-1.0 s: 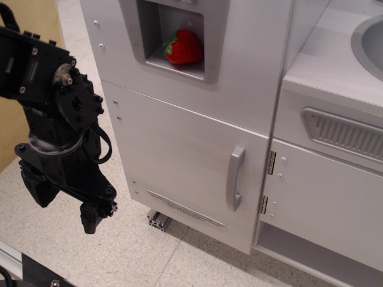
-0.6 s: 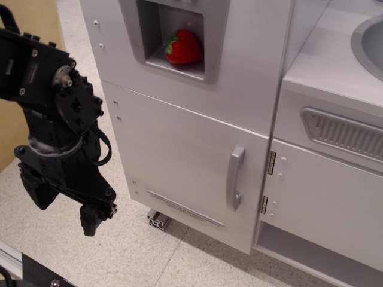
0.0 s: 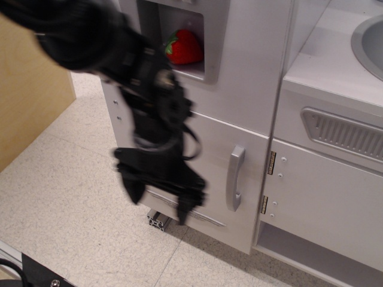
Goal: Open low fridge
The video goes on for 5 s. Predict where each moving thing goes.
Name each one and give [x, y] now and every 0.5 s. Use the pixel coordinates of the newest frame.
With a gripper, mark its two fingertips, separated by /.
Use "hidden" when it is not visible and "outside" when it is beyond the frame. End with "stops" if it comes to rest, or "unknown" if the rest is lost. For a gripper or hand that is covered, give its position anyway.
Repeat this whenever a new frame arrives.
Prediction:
white lower fridge door: [187, 168] [187, 168] [186, 169] [185, 170] [185, 171] [177, 179] [175, 180] [175, 180] [175, 180] [159, 188] [114, 202]
black robot gripper: [135, 204]/[181, 224] [196, 193]/[239, 209] [202, 191]/[235, 204] [208, 189]/[231, 198] [214, 187]/[227, 193] [180, 196]/[202, 208] [180, 177]/[216, 192] [213, 147]/[259, 159] [224, 149]/[266, 166] [199, 178]/[239, 197] [142, 227]/[178, 257]

